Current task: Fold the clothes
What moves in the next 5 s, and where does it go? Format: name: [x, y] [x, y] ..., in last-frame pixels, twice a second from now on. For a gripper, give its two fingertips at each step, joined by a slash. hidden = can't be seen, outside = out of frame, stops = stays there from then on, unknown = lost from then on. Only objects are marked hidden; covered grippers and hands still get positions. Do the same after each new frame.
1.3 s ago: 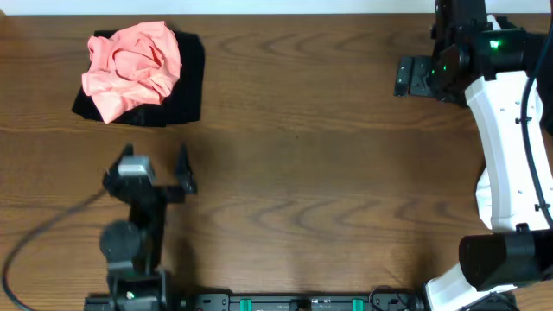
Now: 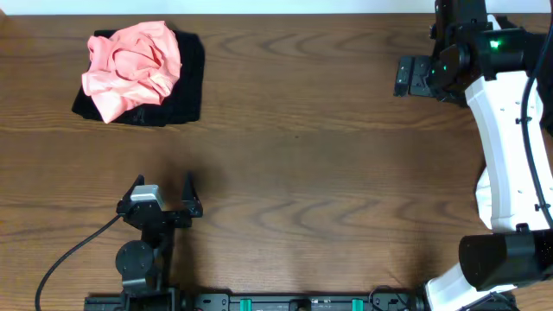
robot's right gripper: [402, 85]/[452, 91] [401, 85]/[452, 91] [404, 61]/[455, 68] [428, 84]/[485, 87] [413, 166]/[460, 170] [411, 170]/[457, 173] stops

